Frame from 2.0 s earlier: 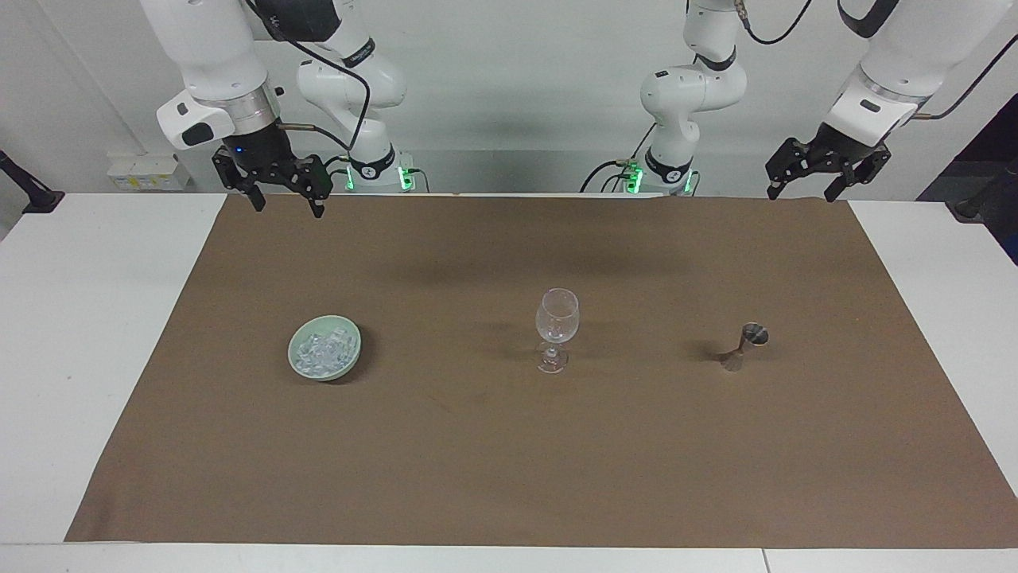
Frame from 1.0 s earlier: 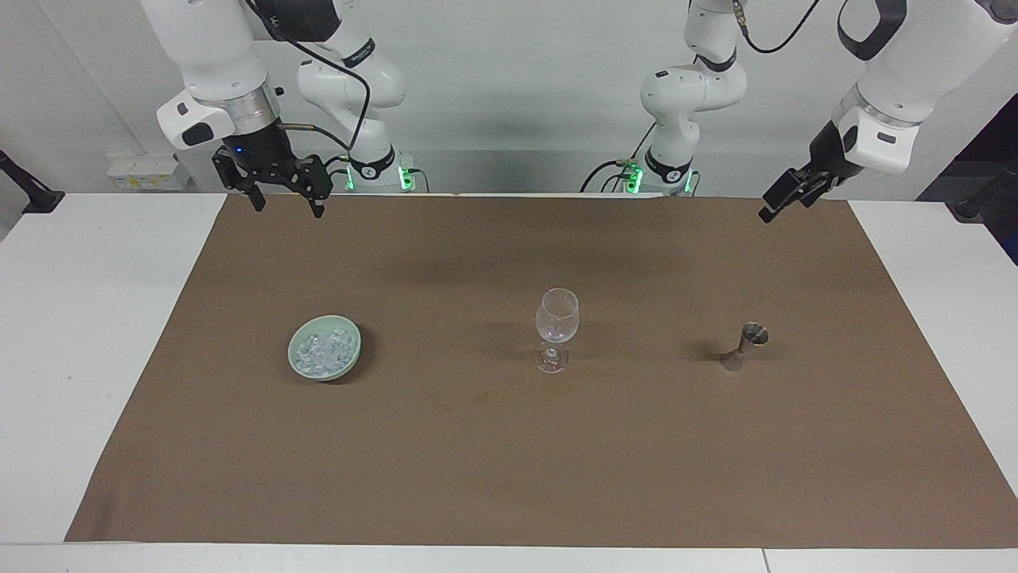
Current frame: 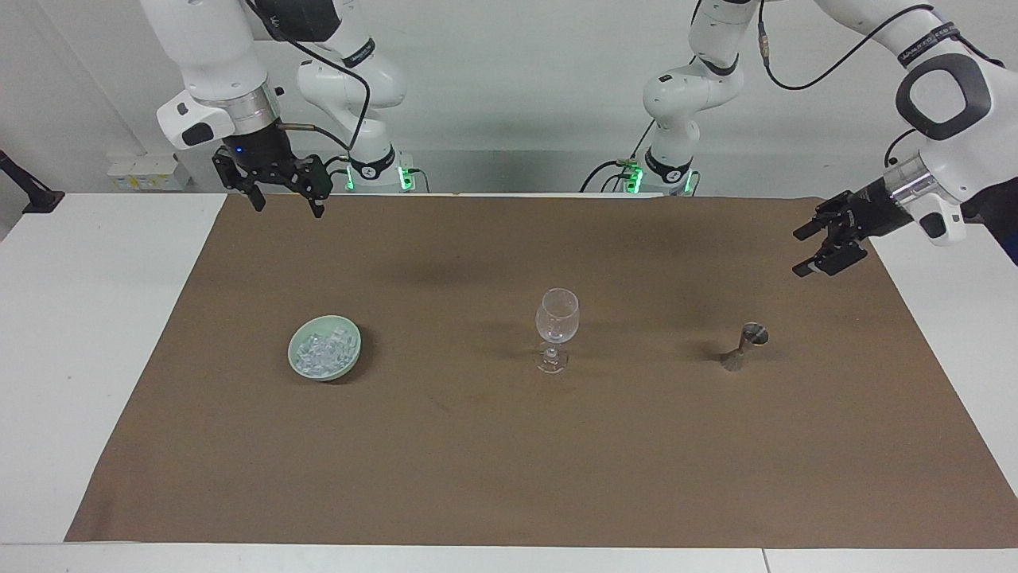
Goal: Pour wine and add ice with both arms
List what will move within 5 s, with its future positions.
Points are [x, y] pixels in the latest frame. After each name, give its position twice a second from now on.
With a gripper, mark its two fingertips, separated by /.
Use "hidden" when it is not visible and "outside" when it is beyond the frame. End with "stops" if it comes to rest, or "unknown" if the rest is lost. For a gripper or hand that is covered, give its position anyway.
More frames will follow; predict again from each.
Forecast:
robot's left gripper: [798, 270]/[798, 237] [810, 314]/[793, 275] [824, 339]/[799, 299] [811, 355]/[787, 316] [773, 361]/[753, 323] [755, 365]/[736, 327] [753, 366]/[734, 330] [745, 365]/[730, 336] [742, 362]/[730, 340] stops

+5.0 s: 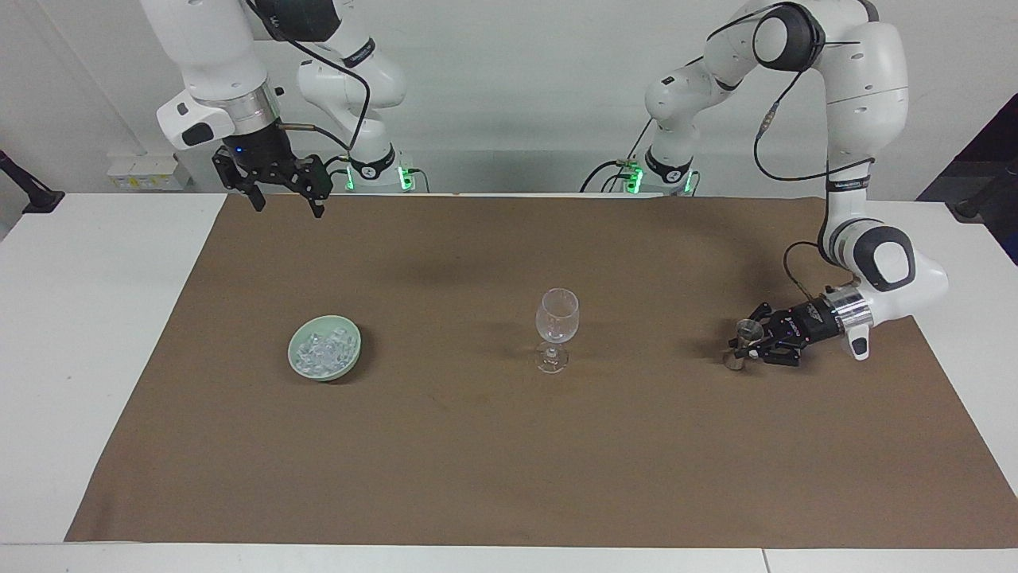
metal jigger: [741, 345] [746, 342] [727, 331] [686, 318] [652, 305] [631, 304] [603, 304] [599, 304] stops
robot's left gripper: [737, 356]/[732, 347] [741, 353]/[736, 344] [728, 343]/[723, 333] [678, 337]/[673, 326] [635, 319]/[632, 308] [610, 316]/[608, 306] [596, 318]/[595, 308] stops

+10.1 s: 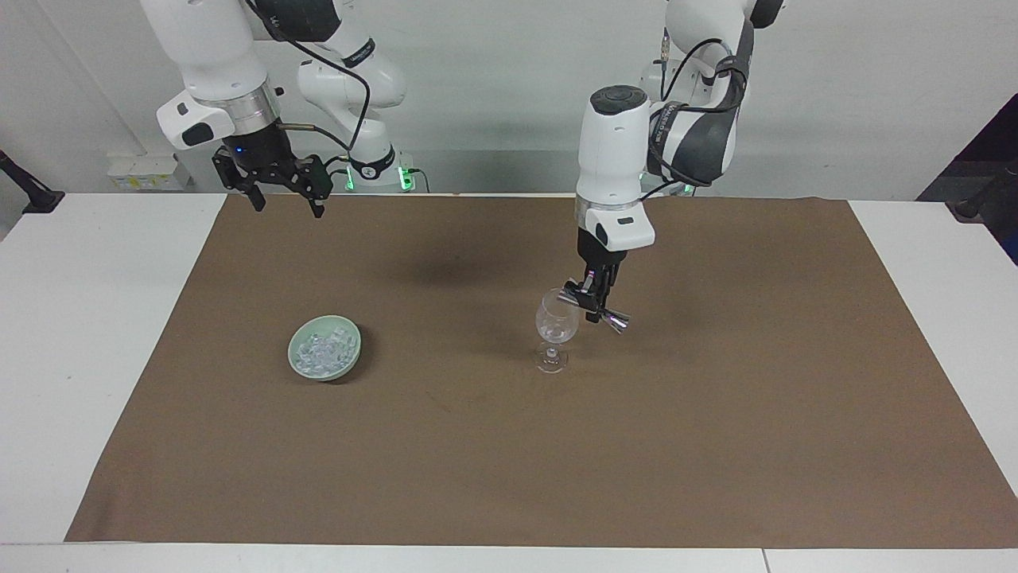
metal jigger: [593, 309] [590, 307] [591, 307] [592, 307] [592, 307] [595, 307] [595, 307] [595, 307] [599, 306] [621, 307] [709, 324]
robot's left gripper: [592, 320]/[596, 313] [591, 320]/[596, 313] [592, 320]/[596, 313] [592, 319]/[597, 312] [594, 319]/[598, 312] [595, 320]/[599, 313] [595, 320]/[599, 313] [596, 320]/[600, 313] [594, 315]/[596, 307] [654, 328]/[650, 318] [707, 339]/[700, 329]
robot's right gripper: [264, 207]/[318, 213] [264, 207]/[318, 213] [257, 207]/[311, 214] [256, 209]/[311, 214] [256, 209]/[311, 215] [254, 210]/[310, 215] [254, 210]/[310, 215] [255, 210]/[310, 215] [257, 210]/[312, 215] [252, 218]/[309, 222] [253, 239]/[309, 243]

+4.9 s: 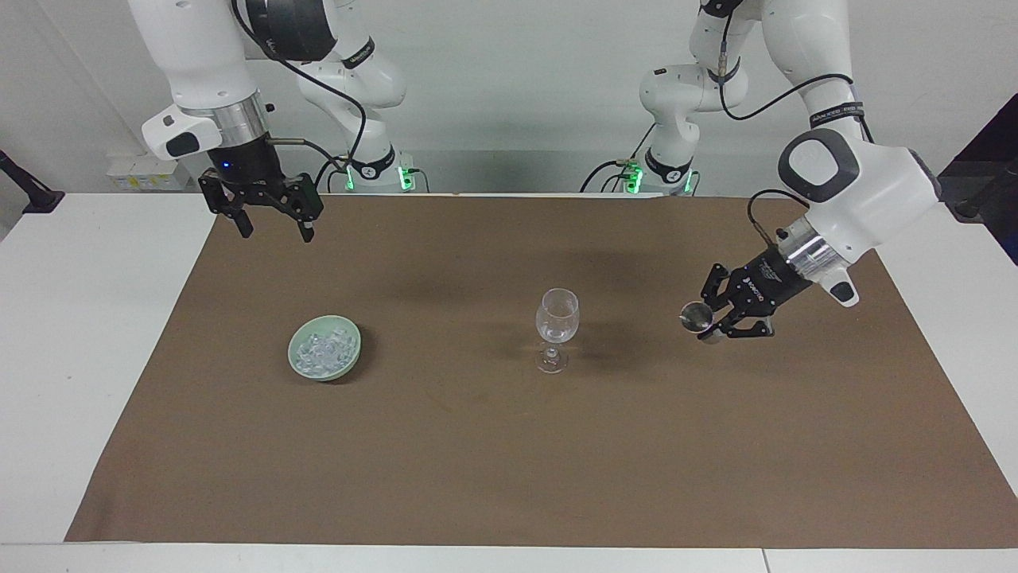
metal jigger: [703, 323] [741, 326] [763, 325] [760, 330] [752, 331] [749, 332] [741, 333] stops
robot's left gripper: [702, 338]/[695, 327] [741, 339]/[734, 328] [761, 336]/[755, 327] [759, 346]/[752, 337] [749, 344]/[742, 335] [742, 344]/[735, 336] [739, 345]/[732, 337] [736, 347]/[728, 338] [747, 355]/[724, 326] [759, 350]/[734, 315] [806, 339]/[787, 306]
robot's right gripper: [250, 233]/[307, 237] [266, 282]/[320, 285] [282, 302]/[332, 305] [288, 336]/[335, 336] [295, 341]/[341, 340] [288, 349]/[333, 346] [289, 349]/[334, 346] [302, 348]/[347, 346] [304, 349]/[349, 346] [317, 353]/[337, 351] [318, 353]/[334, 352]

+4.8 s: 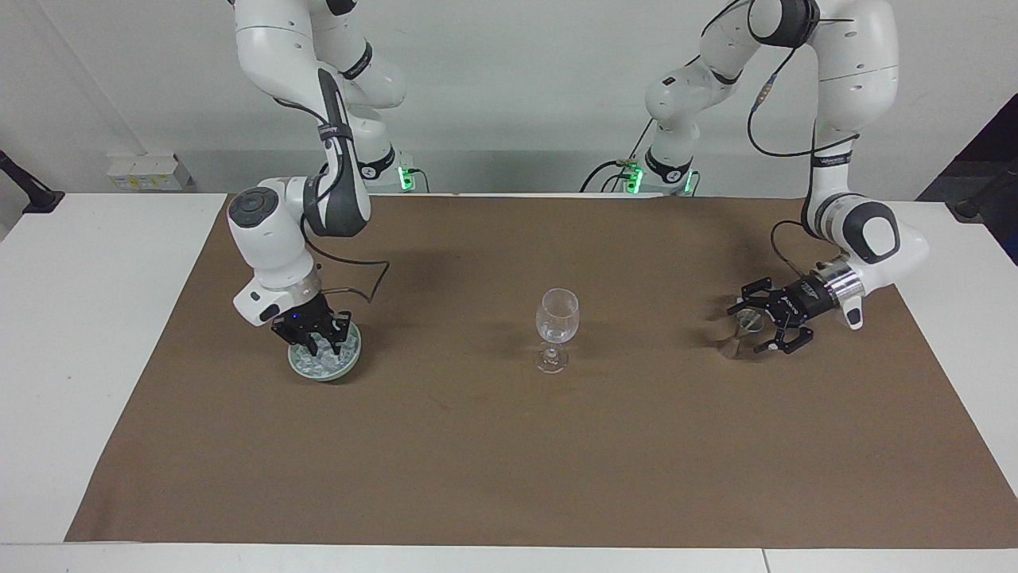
clear ice cube: [323, 345] [323, 345] [308, 341] [313, 278] [383, 246] [446, 237] [503, 250] [536, 278] [558, 289] [557, 301] [558, 304]
robot's left gripper: [780, 343]/[758, 309] [829, 334]/[817, 305] [851, 318]/[863, 298] [810, 298]/[847, 287] [766, 275]/[810, 270] [779, 235]/[828, 231] [781, 205]/[833, 201] [778, 204]/[830, 201] [776, 203]/[827, 201] [788, 203]/[838, 200] [787, 203]/[837, 200]
robot's right gripper: [318, 353]/[334, 352] [314, 354]/[330, 353] [295, 340]/[314, 338] [297, 281]/[317, 280] [375, 256]/[395, 255] [437, 242]/[457, 241] [496, 259]/[516, 259] [526, 285]/[545, 285] [551, 297]/[571, 298] [550, 309]/[569, 309] [552, 314]/[570, 315]

